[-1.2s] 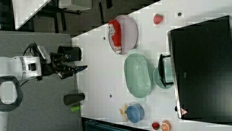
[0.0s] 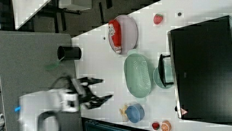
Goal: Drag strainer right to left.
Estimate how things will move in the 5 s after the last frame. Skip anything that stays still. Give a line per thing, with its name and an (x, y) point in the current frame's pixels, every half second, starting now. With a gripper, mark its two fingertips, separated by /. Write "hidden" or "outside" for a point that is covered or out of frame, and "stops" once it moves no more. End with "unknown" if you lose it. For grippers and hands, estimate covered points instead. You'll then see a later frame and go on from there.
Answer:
green oval strainer: (138, 75) (138, 75) (138, 75) (137, 76) (134, 77) (129, 79) (123, 80) (118, 80) (112, 80) (103, 82) (98, 84)
black robot gripper: (104, 80)/(113, 96) (120, 72)/(126, 87) (134, 65)/(139, 80) (136, 68)/(140, 82) (134, 70)/(137, 84) (127, 72)/(129, 85) (119, 73)/(122, 86) (113, 73)/(116, 85) (107, 73)/(109, 85) (101, 75)/(103, 87) (97, 77)/(98, 88)

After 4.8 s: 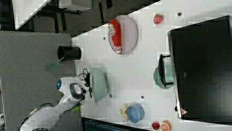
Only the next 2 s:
black robot gripper: (97, 77)/(99, 88) (97, 77)/(98, 89) (84, 77)/(86, 90) (65, 77)/(70, 92) (53, 77)/(59, 93)

